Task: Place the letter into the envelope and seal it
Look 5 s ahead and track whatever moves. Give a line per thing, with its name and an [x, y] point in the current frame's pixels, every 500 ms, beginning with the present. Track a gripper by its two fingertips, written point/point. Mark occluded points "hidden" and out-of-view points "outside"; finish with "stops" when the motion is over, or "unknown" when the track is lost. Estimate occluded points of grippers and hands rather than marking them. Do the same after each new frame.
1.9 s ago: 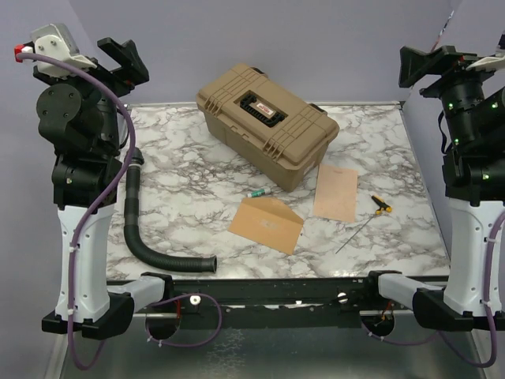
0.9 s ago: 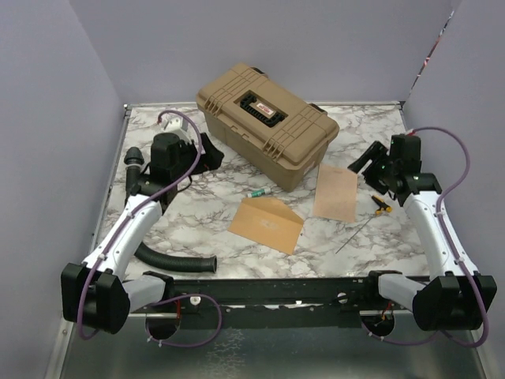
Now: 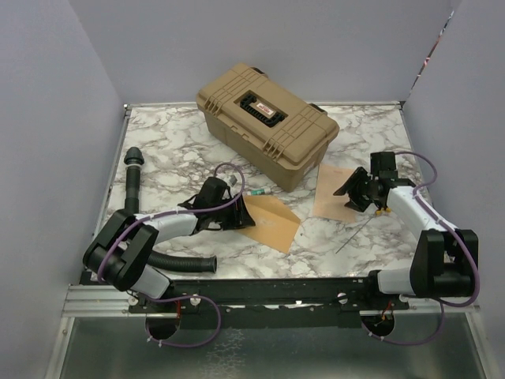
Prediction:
tan toolbox: [267, 126] [267, 126] [267, 126] [267, 126] [267, 126] [267, 126] [267, 126] [267, 126] [271, 128] [278, 132] [278, 132]
brown envelope: [265, 223] [249, 220] [243, 222] [237, 224] stops
peach and cream letter: [336, 193] [335, 193] [330, 193] [325, 193] [317, 195] [309, 197] [320, 193] [327, 191] stops
green and white glue stick: [260, 191] [256, 187] [257, 184] [257, 182] [257, 181] [257, 181] [257, 181] [257, 181] [257, 181] hidden [257, 181]
robot's left gripper: [245, 225]/[254, 223] [227, 219]/[236, 218] [219, 214]/[236, 213] [226, 197]/[251, 196] [228, 192]/[253, 191] [228, 191]/[253, 190] [233, 179]/[258, 179] [257, 140]/[280, 138] [287, 156]/[307, 161] [312, 162]/[329, 168] [283, 161]/[306, 167]
robot's right gripper: [336, 194]/[346, 203] [348, 181]/[362, 192] [349, 180]/[363, 189] [338, 176]/[349, 184] [328, 181]/[334, 186] [327, 189]/[327, 189] [349, 186]/[349, 186] [369, 159]/[369, 159] [347, 189]/[357, 201] [349, 183]/[358, 194] [340, 176]/[348, 185]

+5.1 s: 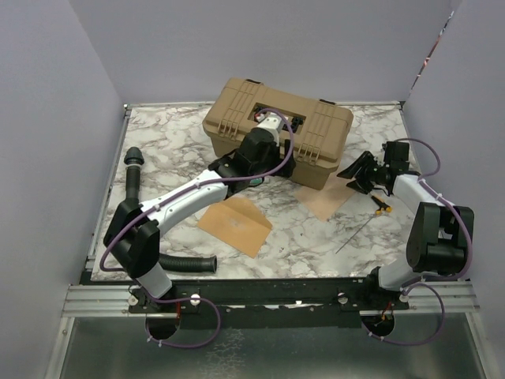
tan toolbox: [278, 132] [276, 129] [267, 115] stops
peach and cream letter: [327, 191] [327, 191] [327, 191] [327, 191] [327, 191] [327, 191] [327, 190] [326, 189] [326, 189] [328, 188] [349, 143]
robot's left gripper: [274, 159]/[295, 164] [251, 160]/[271, 160] [247, 143]/[266, 142] [268, 170]/[288, 174] [310, 195]/[323, 201] [323, 198]/[331, 203] [321, 205]/[326, 210] [320, 207]/[325, 210] [320, 207]/[324, 210] [307, 200]/[324, 212] [274, 132]/[300, 140]
robot's right gripper: [339, 175]/[346, 184] [330, 169]/[337, 177] [316, 145]/[322, 153] [330, 160]/[340, 169] [345, 197]/[355, 209] [348, 191]/[356, 201] [342, 186]/[349, 195] [335, 185]/[339, 193] [334, 186]/[337, 190] [340, 180]/[340, 180] [361, 143]/[361, 143]

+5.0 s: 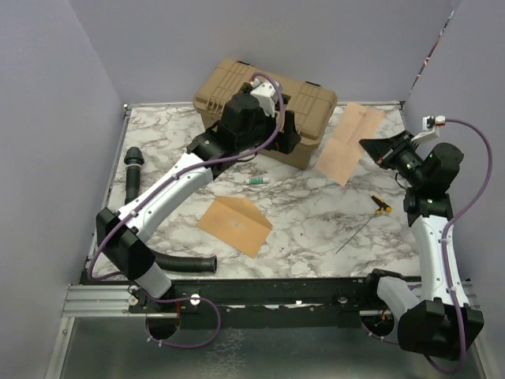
peach and cream letter: [350, 144] [340, 130] [334, 129] [328, 129] [323, 131] [317, 138] [311, 145] [305, 156] [300, 162] [302, 160] [303, 152]
robot's left gripper: [273, 129]/[299, 137] [296, 131]/[314, 131] [310, 148]/[317, 144] [312, 139]/[312, 139] [310, 135]/[310, 135] [313, 134]/[313, 134] [311, 132]/[311, 132] [308, 144]/[308, 144] [306, 148]/[306, 148] [283, 139]/[286, 138] [259, 125]/[270, 128]
robot's right gripper: [362, 141]/[362, 141] [359, 125]/[359, 125] [353, 129]/[353, 129] [351, 129]/[351, 129] [350, 133]/[351, 126] [343, 156]/[342, 138] [339, 147]/[347, 132] [330, 155]/[332, 138] [318, 162]/[318, 161] [318, 160]/[318, 160] [312, 149]/[312, 149]

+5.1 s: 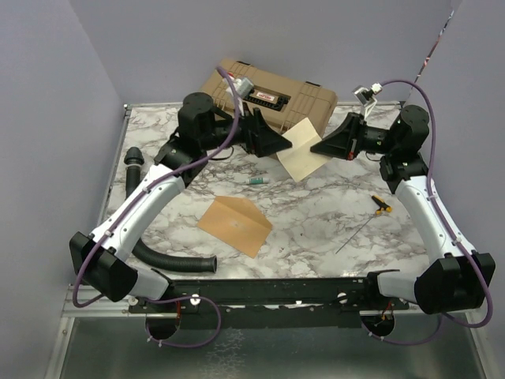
peach and cream letter: [304, 150] [305, 156] [305, 161] [302, 151] [301, 132] [296, 136] [281, 164] [266, 192] [254, 201] [248, 202] [248, 211]
robot's left gripper: [277, 133]/[288, 139] [296, 144]/[306, 154] [303, 159]/[304, 161] [300, 152]/[300, 152] [296, 125]/[296, 125] [298, 122]/[298, 122] [284, 134]/[293, 135] [228, 206]/[247, 196] [215, 236]/[219, 234] [222, 230]/[224, 228] [222, 230]/[223, 229]
robot's right gripper: [311, 148]/[311, 148] [310, 150]/[310, 150] [309, 150]/[309, 150] [310, 140]/[310, 136] [313, 129]/[311, 132] [309, 122]/[307, 122] [303, 124]/[303, 124] [274, 174]/[274, 174] [249, 197]/[249, 197] [244, 198]/[244, 198] [244, 211]/[244, 211]

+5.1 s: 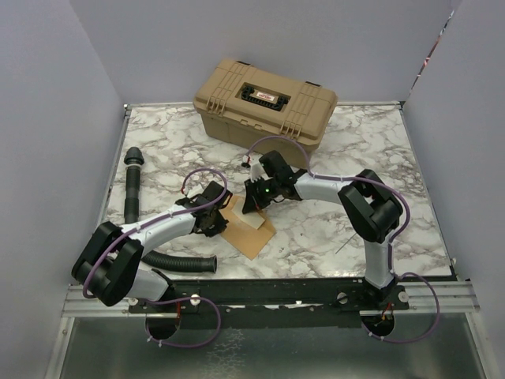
peach and cream letter: [249, 213] [249, 216] [250, 219] [249, 220] [247, 221] [246, 223] [246, 224] [245, 226] hidden hidden hidden
robot's left gripper: [222, 230]/[223, 229] [222, 230]/[223, 229] [225, 229]/[226, 228] [225, 229]/[226, 228] [225, 228]/[226, 228] [223, 228]/[230, 224] [218, 233]/[228, 226] [222, 230]/[229, 227] [218, 225]/[228, 219] [204, 215]/[224, 202] [205, 214]/[227, 201]
robot's right gripper: [243, 212]/[243, 212] [240, 213]/[251, 209] [246, 212]/[253, 209] [240, 216]/[248, 213] [234, 216]/[241, 214] [234, 214]/[243, 212] [237, 214]/[245, 212] [235, 219]/[243, 218] [238, 204]/[247, 201] [247, 180]/[259, 170] [255, 187]/[262, 175]

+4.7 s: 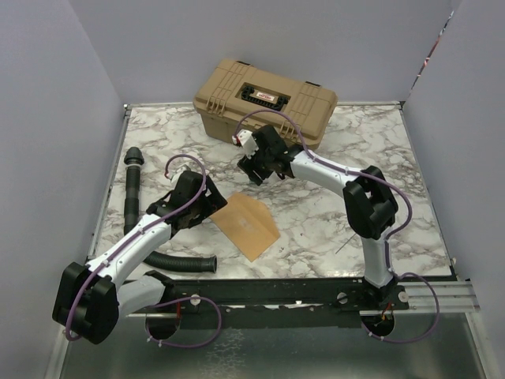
green and white glue stick: hidden hidden [249, 174] [244, 160] [242, 161] hidden hidden hidden [253, 159] [253, 160] [244, 153]
robot's left gripper: [204, 215]/[225, 201] [204, 212]/[226, 198] [203, 207]/[225, 194] [222, 163]/[242, 153] [236, 160]/[244, 156] [244, 165]/[247, 163] [251, 154]/[252, 152] [254, 158]/[255, 155] [254, 155]/[255, 152] [256, 156]/[257, 153] [244, 146]/[244, 143]
robot's right gripper: [250, 179]/[260, 167] [257, 191]/[261, 181] [258, 189]/[259, 188] [241, 157]/[242, 155] [241, 167]/[242, 165] [244, 176]/[245, 173] [250, 168]/[259, 159] [249, 157]/[255, 158] [251, 163]/[254, 165] [258, 167]/[259, 168] [274, 169]/[275, 168]

